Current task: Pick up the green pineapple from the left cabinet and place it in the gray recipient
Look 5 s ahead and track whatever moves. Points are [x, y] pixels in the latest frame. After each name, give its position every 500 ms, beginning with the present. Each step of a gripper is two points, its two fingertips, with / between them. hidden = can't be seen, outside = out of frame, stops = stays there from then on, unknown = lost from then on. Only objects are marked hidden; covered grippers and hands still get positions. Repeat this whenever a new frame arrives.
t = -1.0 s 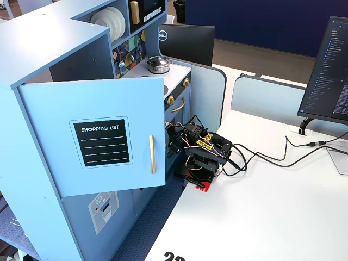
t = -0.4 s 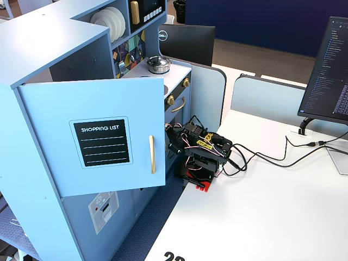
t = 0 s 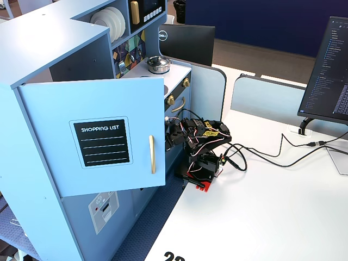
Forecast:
black robot gripper: [153, 148]/[159, 156] [146, 140]/[152, 152] [137, 142]/[143, 153] [130, 142]/[136, 153] [124, 143]/[130, 153] [120, 143]/[125, 152] [123, 140]/[127, 147] [139, 122]/[141, 129] [146, 96]/[145, 102] [142, 82]/[138, 87] [135, 87]/[130, 94]

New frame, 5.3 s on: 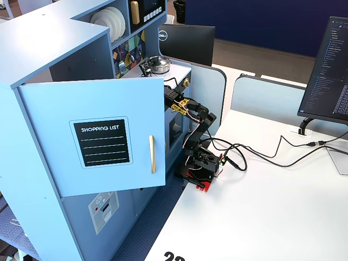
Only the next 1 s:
black robot gripper: [130, 91]/[126, 98] [145, 118]/[143, 123] [159, 145]/[160, 147]

